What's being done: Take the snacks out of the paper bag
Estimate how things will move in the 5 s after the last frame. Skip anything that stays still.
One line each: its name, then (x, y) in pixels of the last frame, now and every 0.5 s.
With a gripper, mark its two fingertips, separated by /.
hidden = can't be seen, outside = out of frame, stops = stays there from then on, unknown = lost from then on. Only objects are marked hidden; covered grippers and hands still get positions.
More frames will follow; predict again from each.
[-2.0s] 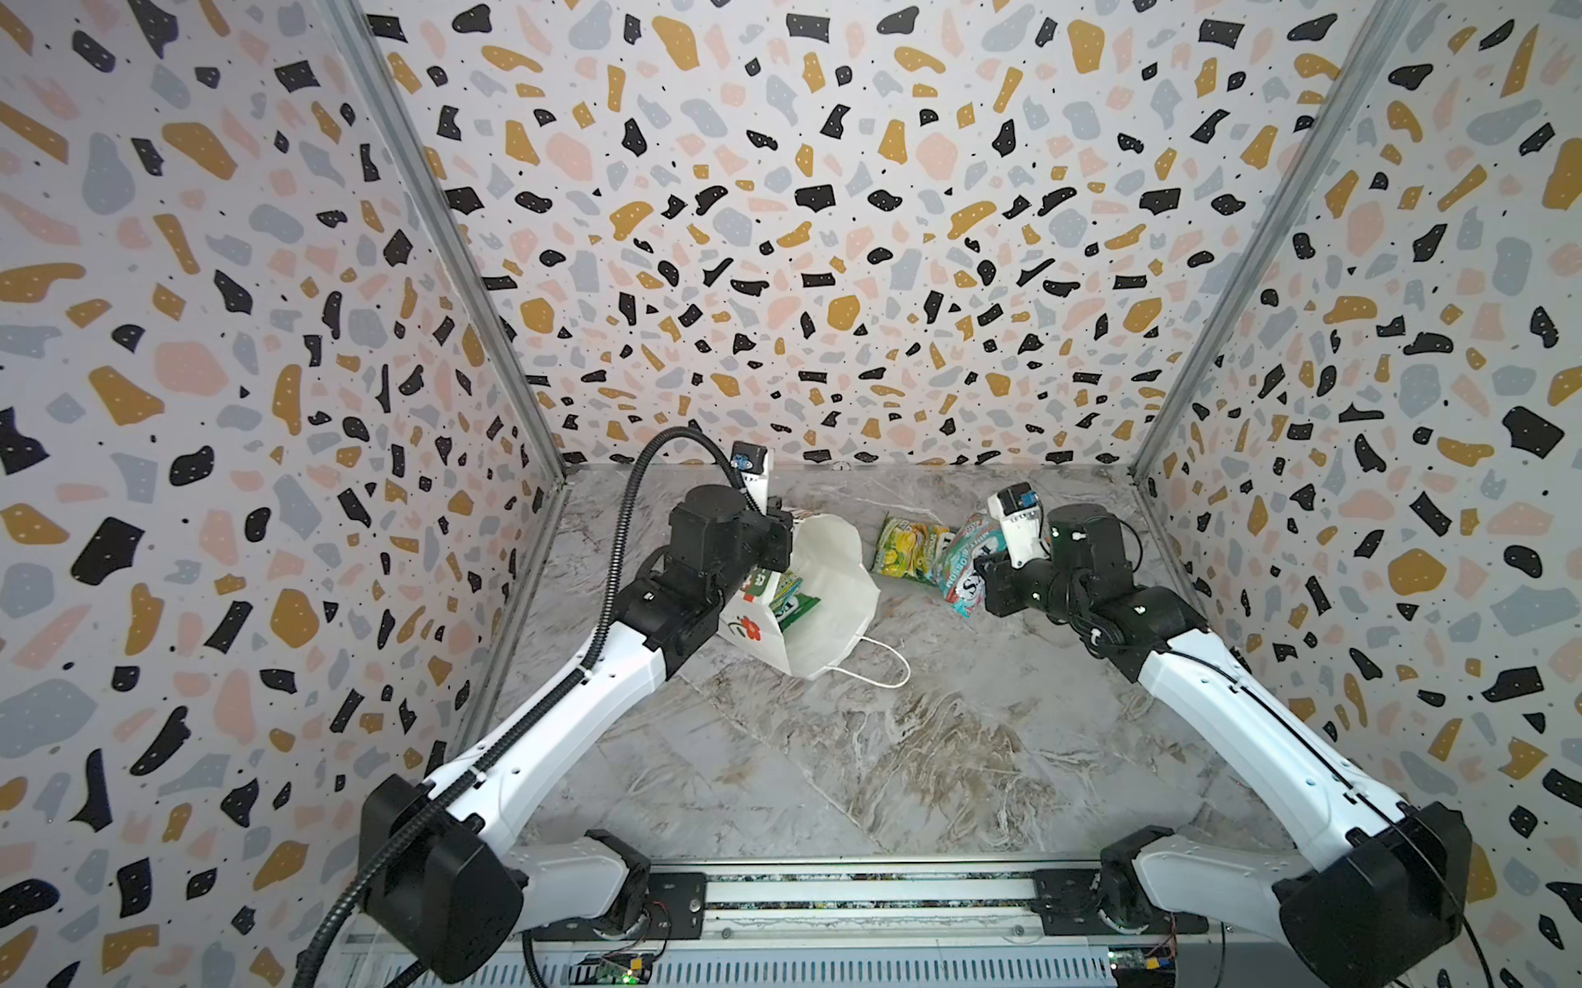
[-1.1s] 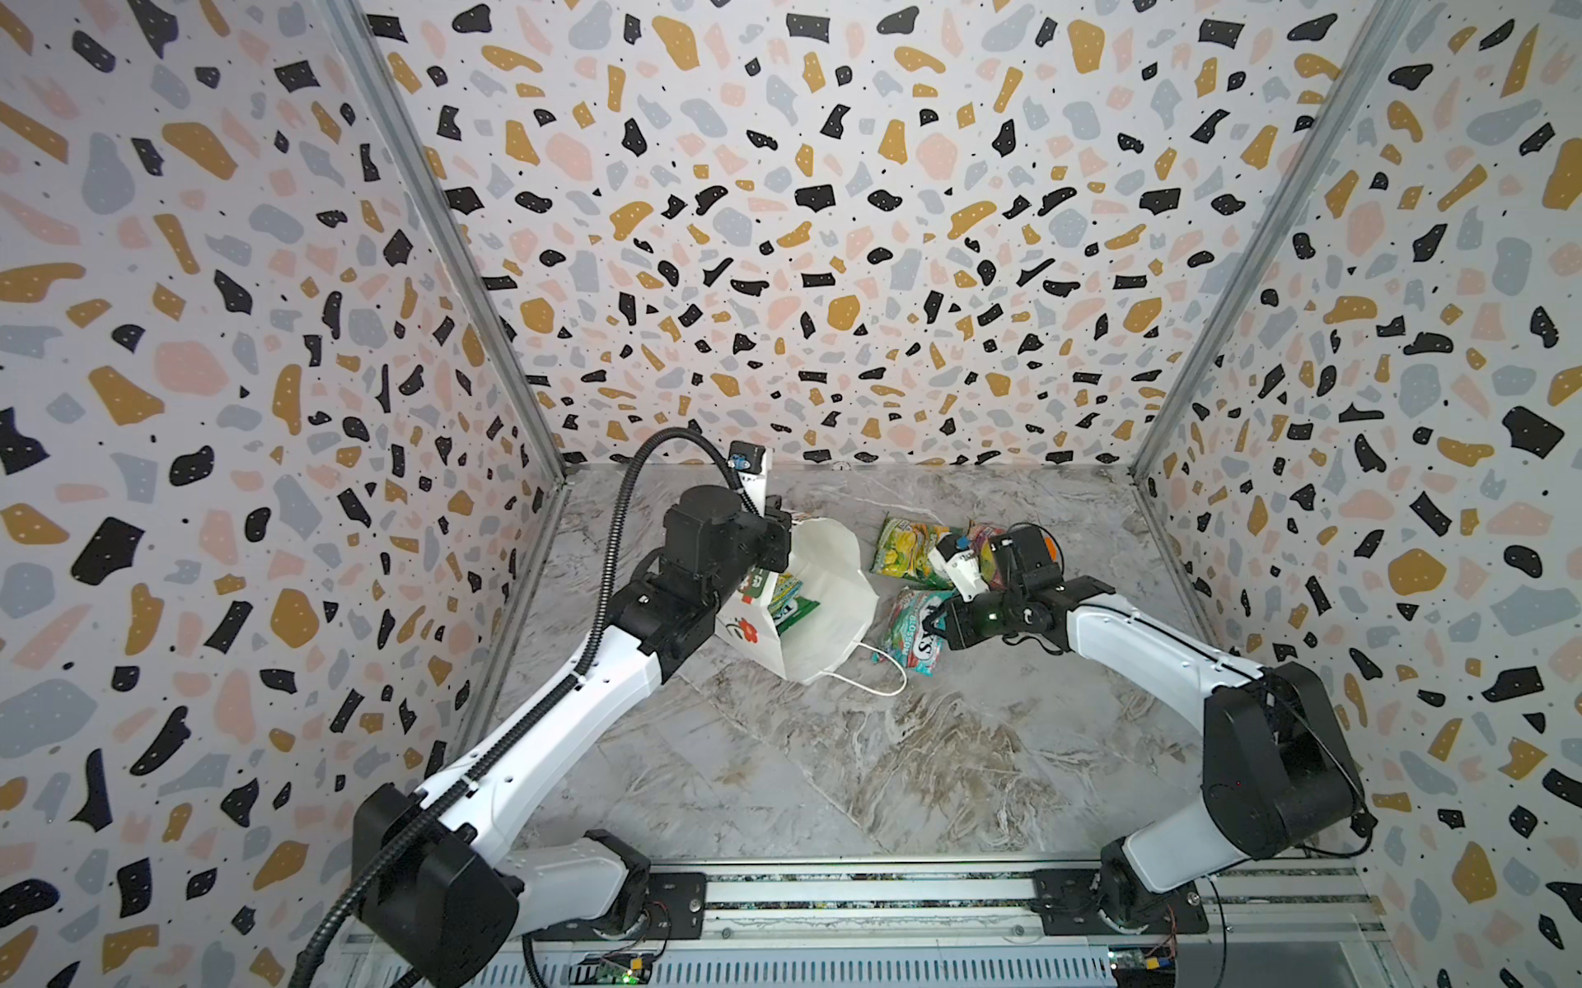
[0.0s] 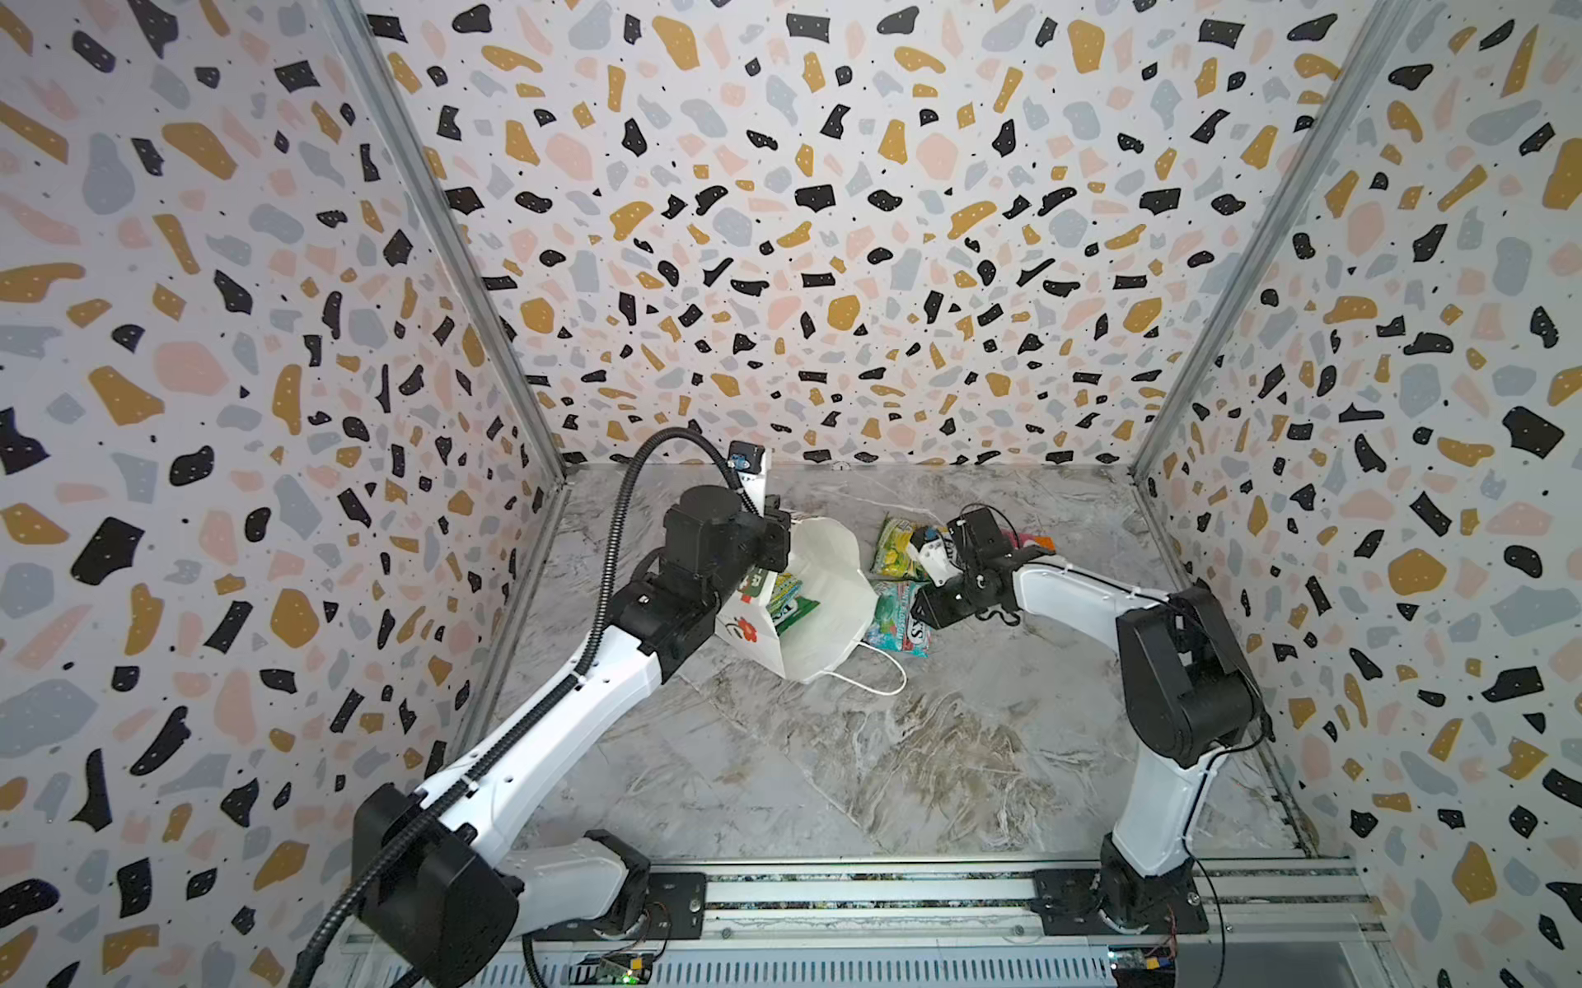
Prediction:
right gripper: (912, 610)/(920, 620) (927, 596)/(942, 619) (921, 585)/(943, 613) (866, 599)/(901, 629) (804, 639)/(838, 661) (776, 611)/(797, 635) (770, 599)/(786, 621) (769, 594)/(784, 617) (768, 592)/(782, 616) (764, 588)/(776, 609) (761, 584)/(769, 598)

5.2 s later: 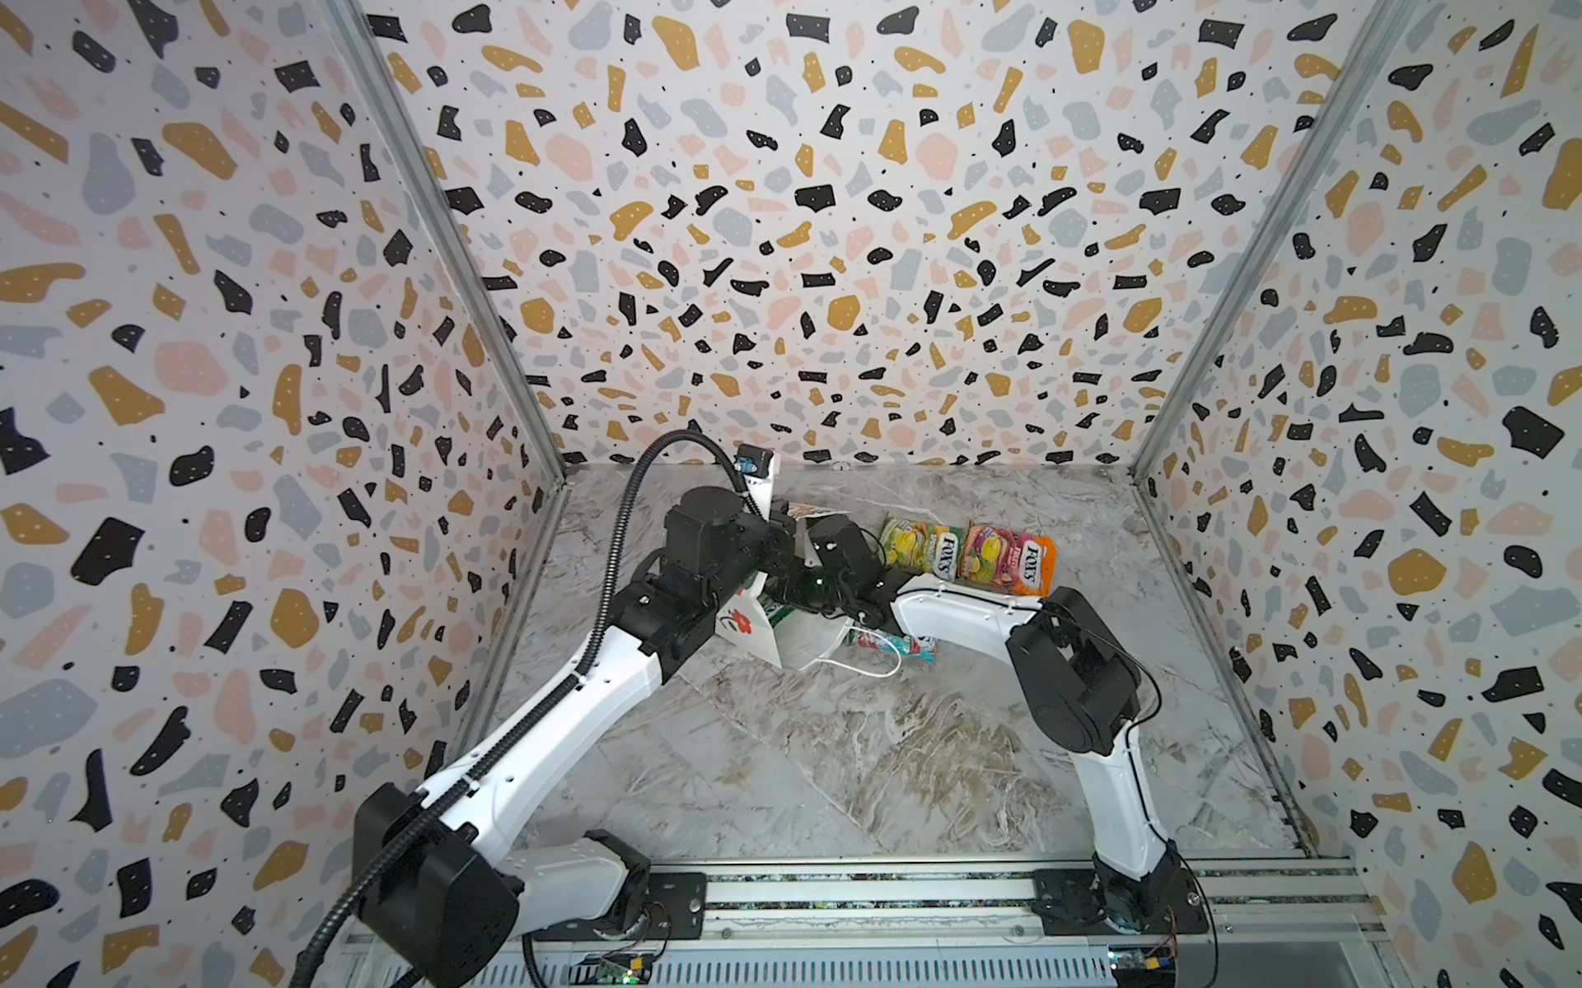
yellow-green snack packet: hidden hidden (774, 593) (791, 583) (827, 569) (875, 549) (948, 527) (966, 573) (974, 609) (978, 624) (988, 634)
right gripper: (761, 583)/(766, 593) (763, 583)/(768, 591) (780, 579)/(785, 586) (799, 568)/(804, 576) (840, 555)/(845, 562) (895, 536)/(900, 543) (963, 519)/(967, 527) (977, 564)/(982, 571) (990, 598)/(995, 605) (1002, 610)/(1009, 619) (1012, 603)/(1022, 620)

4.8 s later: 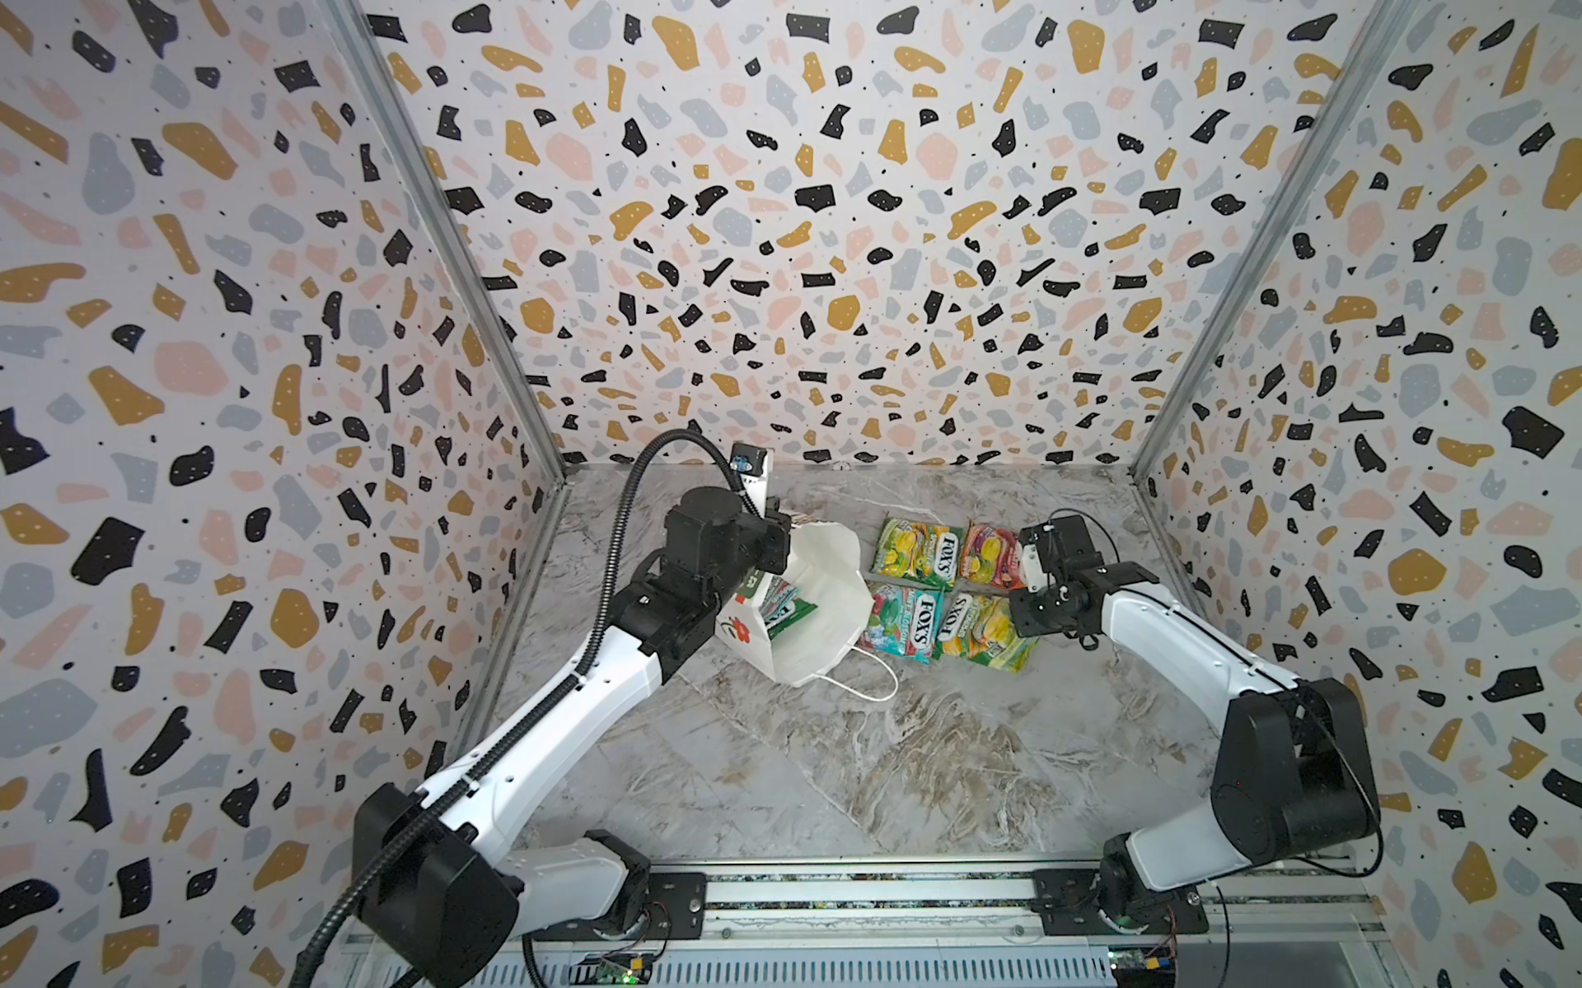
right gripper: (1011, 615)/(1018, 625) (985, 594)/(1002, 620) (856, 615)/(891, 644) (788, 637)/(823, 657) (774, 612)/(797, 633) (762, 593)/(776, 614) (758, 592)/(766, 607) (757, 592)/(762, 601) (766, 597)/(771, 604) (782, 588)/(787, 596) (801, 573)/(806, 580)

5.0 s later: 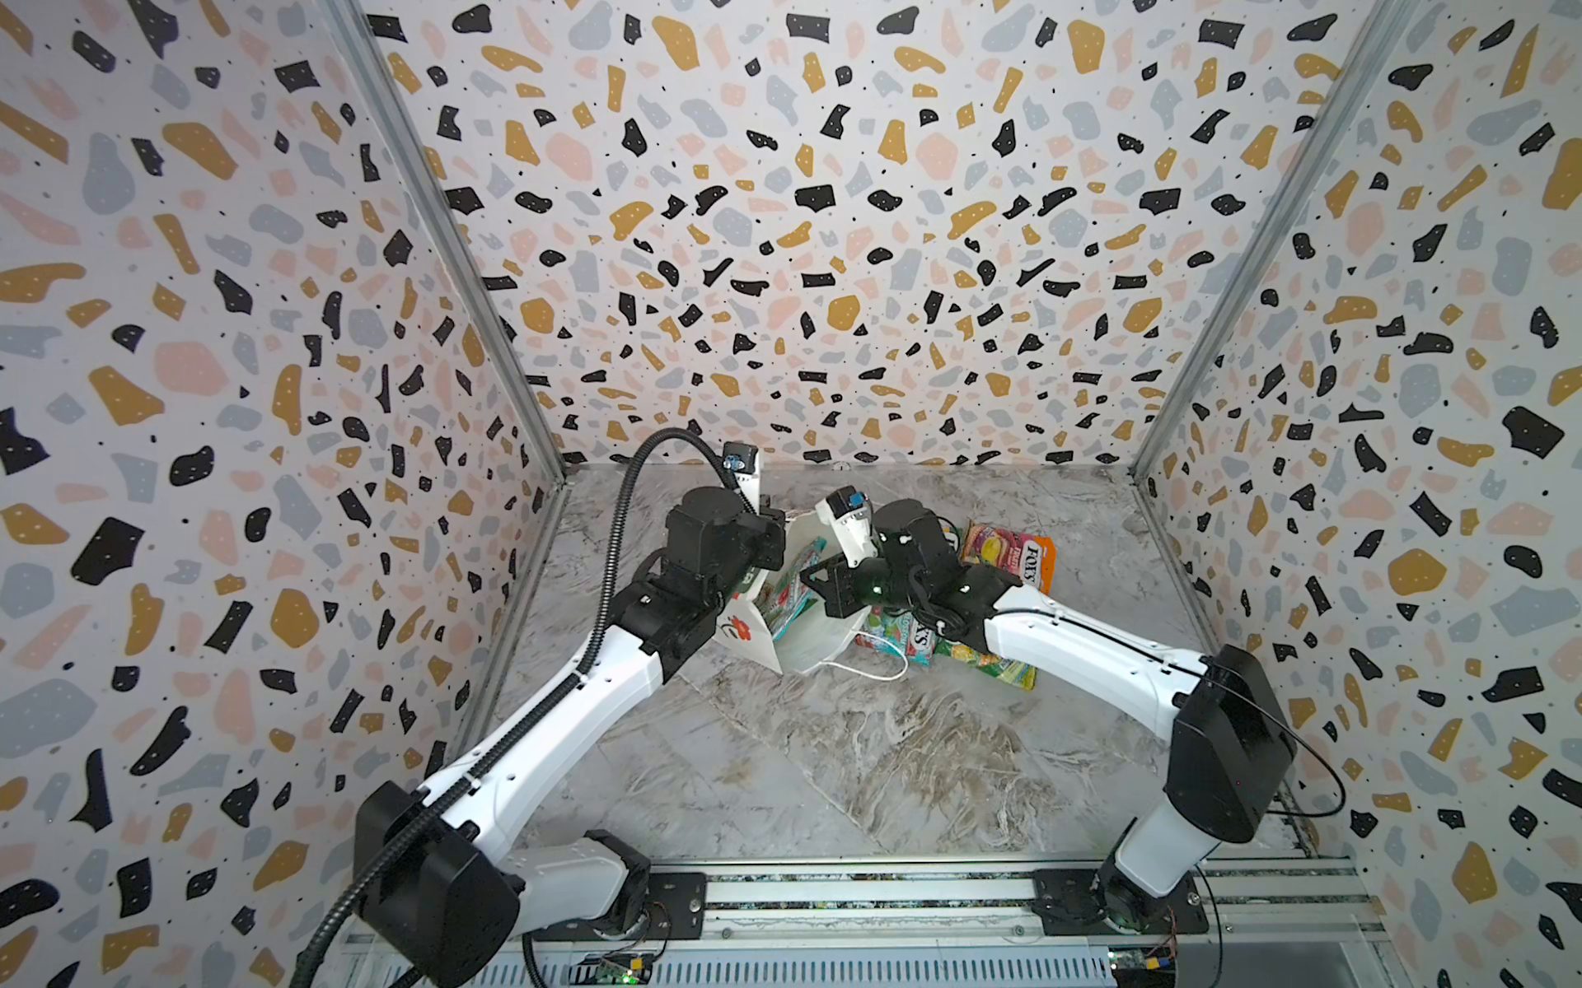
teal snack packet: (791, 598) (823, 580) (915, 581) (927, 658) (891, 709) (868, 725) (874, 718) (879, 707) stops
right gripper: (801, 573)/(806, 580) (838, 546)/(843, 553) (931, 546)/(936, 553) (939, 625)/(944, 632) (894, 675)/(899, 682) (878, 688)/(883, 696) (906, 697)/(913, 706) (914, 693)/(928, 710) (912, 664)/(933, 692) (851, 651)/(881, 678) (782, 638)/(813, 660)

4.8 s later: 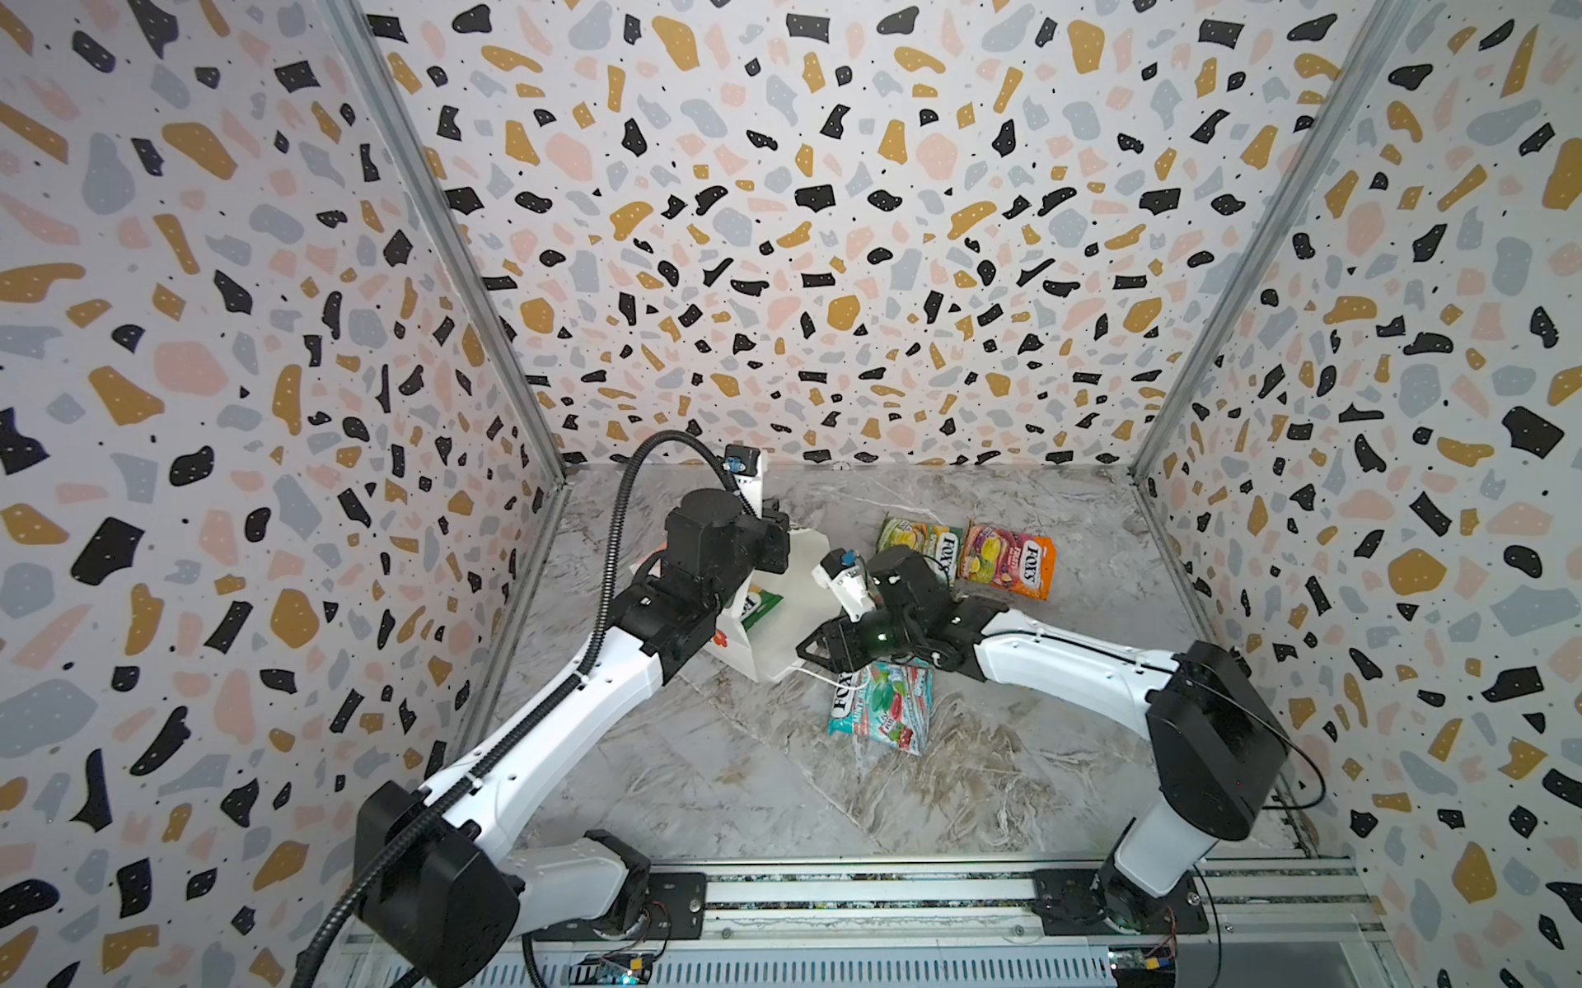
white paper bag: (761, 600) (759, 600) (761, 595) (764, 593) (766, 591) (756, 583) (742, 578) (729, 578) stops
green snack packet: (749, 603) (749, 603) (747, 598) (744, 590) (744, 590) (747, 590) (761, 595) (774, 590) (821, 605) (886, 639) (950, 673)
right gripper: (796, 650)/(833, 672) (761, 620)/(784, 642) (754, 600)/(769, 622) (754, 595)/(764, 612) (758, 593)/(764, 605) (761, 580)/(766, 588) (771, 568)/(776, 576) (779, 556)/(784, 563) (827, 569)/(832, 576) (892, 603)/(897, 611) (957, 638)/(962, 645)

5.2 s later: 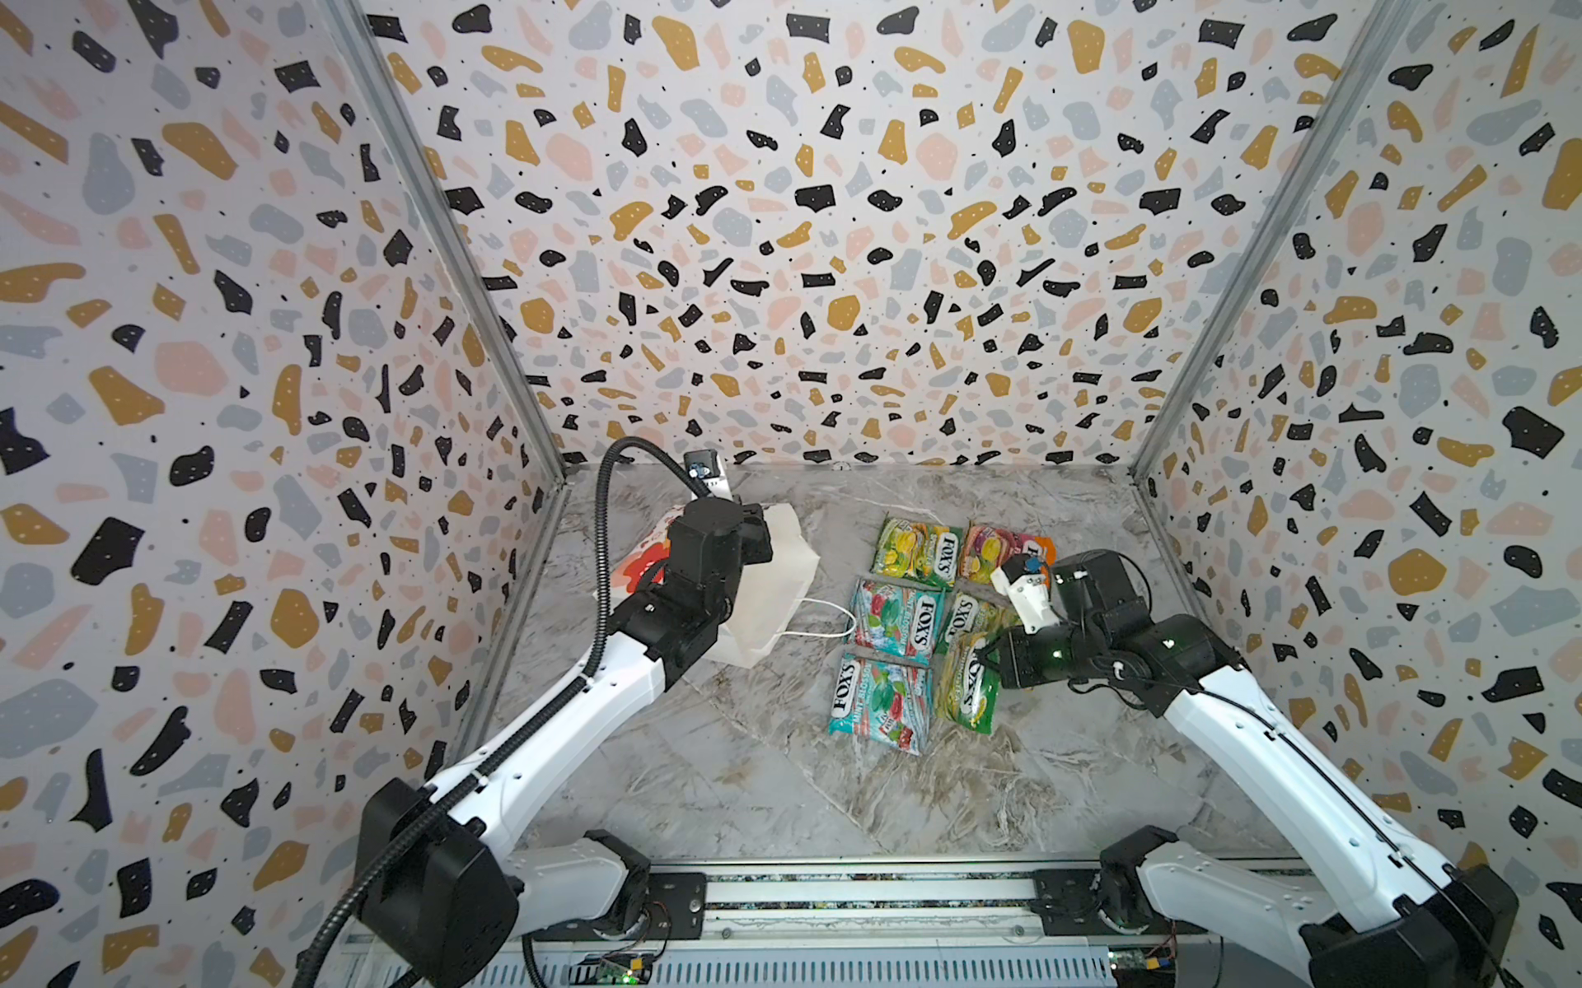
white paper bag: (724, 583) (724, 583) (724, 583) (724, 584) (724, 585) (755, 581) (787, 583) (819, 584) (827, 584) (798, 580) (808, 580)
green snack packet: (972, 684) (965, 709) (977, 717) (990, 722) stops
left gripper: (759, 511)/(764, 519) (759, 511)/(764, 519) (759, 511)/(764, 519) (760, 511)/(765, 519) (761, 511)/(766, 519) (776, 497)/(781, 505) (789, 488)/(794, 497) (801, 480)/(806, 489) (791, 481)/(796, 493) (747, 496)/(751, 514) (751, 484)/(759, 519)
right gripper: (979, 650)/(984, 657) (976, 676)/(980, 683) (994, 684)/(1001, 692) (1006, 683)/(1015, 698) (1013, 669)/(1025, 694) stops

